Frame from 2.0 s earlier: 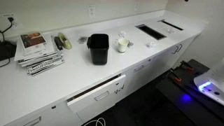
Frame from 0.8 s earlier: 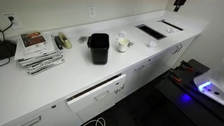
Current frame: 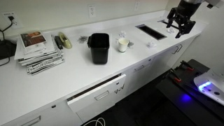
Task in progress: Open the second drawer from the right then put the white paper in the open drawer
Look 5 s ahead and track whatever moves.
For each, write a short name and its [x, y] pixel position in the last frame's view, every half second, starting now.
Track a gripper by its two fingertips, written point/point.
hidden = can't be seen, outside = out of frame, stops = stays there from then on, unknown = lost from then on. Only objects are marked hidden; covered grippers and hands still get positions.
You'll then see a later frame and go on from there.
gripper: [168, 28]/[176, 37] [166, 28]/[174, 38] [145, 50]/[156, 62] [132, 73]/[143, 85] [119, 94]/[130, 105] [118, 95]/[129, 106] [117, 102]/[128, 113] [113, 103]/[122, 113] [110, 96]/[116, 104] [109, 95]/[114, 103] [110, 93]/[113, 102]

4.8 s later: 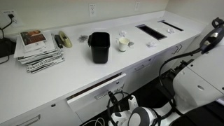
white drawer with wooden interior: [97, 93] [97, 93] [97, 93] [97, 93] [97, 93] [97, 93] [98, 94] [100, 97] [104, 100] [106, 103] [106, 103]
gripper: [109, 93]/[114, 101] [109, 94]/[110, 101] [109, 95]/[109, 101] [109, 91]/[109, 97] [106, 89]/[107, 95] [105, 91]/[106, 93] [105, 92]/[105, 93] [110, 100]/[110, 101] [115, 109]/[115, 110] [119, 115]/[119, 115] [120, 118]/[120, 118]

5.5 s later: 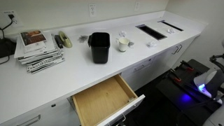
gripper: [120, 123]/[120, 125] outside outside outside outside outside [119, 109]/outside [144, 83]/[137, 102] [150, 76]/[142, 95] [172, 58]/[160, 71] [186, 43]/[174, 54]

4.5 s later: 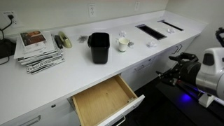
gripper: [170, 59]/[158, 72] [187, 43]/[174, 54] [183, 34]/[174, 43] [183, 29]/[173, 38] [174, 25]/[169, 32] [169, 28]/[166, 35] [168, 30]/[165, 36] [160, 34]/[160, 40] [154, 37]/[154, 43] [152, 39]/[152, 45] [150, 43]/[150, 46]

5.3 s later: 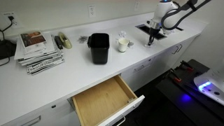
crumpled white paper: [150, 45] [156, 43] [162, 42] [160, 47] [142, 60] [124, 73] [112, 83] [100, 92] [103, 93] stops
gripper: [149, 44]/[149, 45] [150, 44]/[150, 44] [161, 40]/[161, 40] [161, 47]/[161, 47] [139, 60]/[140, 60] [122, 72]/[122, 73] [112, 83]/[112, 83] [104, 84]/[108, 90] [102, 83]/[109, 95] [112, 89]/[121, 101] [121, 93]/[134, 106]

